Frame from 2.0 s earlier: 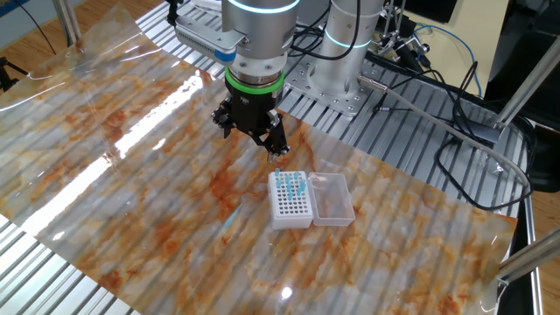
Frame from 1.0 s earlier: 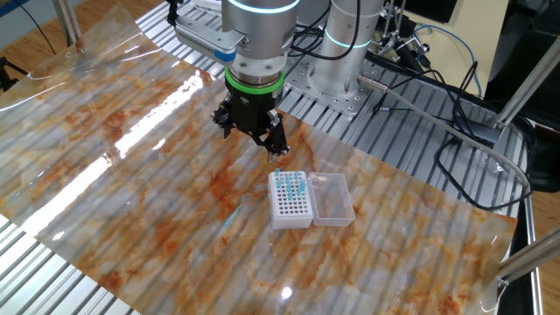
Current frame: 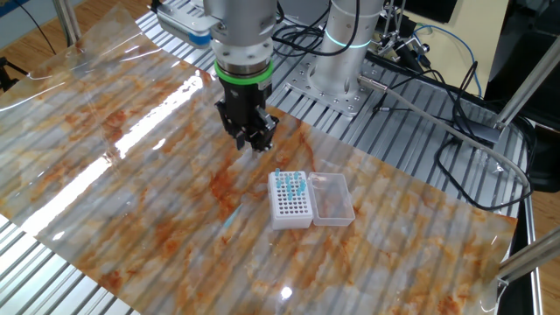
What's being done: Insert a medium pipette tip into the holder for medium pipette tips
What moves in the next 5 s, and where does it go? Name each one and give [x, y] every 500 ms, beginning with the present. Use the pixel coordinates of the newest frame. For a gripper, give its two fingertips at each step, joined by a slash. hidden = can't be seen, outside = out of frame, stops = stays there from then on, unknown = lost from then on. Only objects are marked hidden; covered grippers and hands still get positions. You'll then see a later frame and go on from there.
black two-finger gripper: [239, 150]/[255, 157] [243, 152]/[250, 155] [244, 153]/[248, 155] [245, 152]/[248, 154] [246, 151]/[249, 153] [246, 151]/[249, 153] [246, 157]/[249, 158] [245, 167]/[248, 169] [240, 185]/[244, 186] [234, 198]/[237, 199] [228, 205]/[232, 207]

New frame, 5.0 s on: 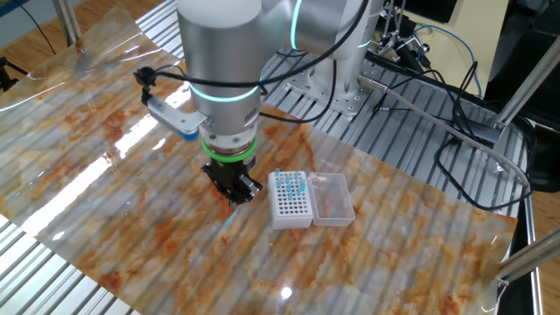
black two-finger gripper: [228, 205]/[232, 207] [227, 207]/[231, 209] [226, 211]/[230, 213] [225, 214]/[228, 216] stops

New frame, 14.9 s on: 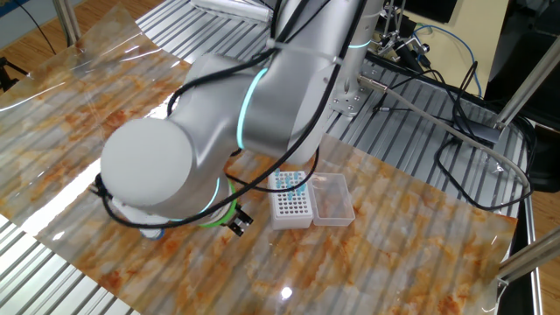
black two-finger gripper: [229, 217]/[233, 219] [232, 214]/[236, 216] [239, 208]/[242, 210] [248, 200]/[251, 202] [253, 195]/[256, 197] [256, 191]/[260, 192] [257, 191]/[261, 192] [258, 192]/[262, 194] [259, 193]/[263, 195] [260, 195]/[264, 197] [261, 197]/[264, 199]

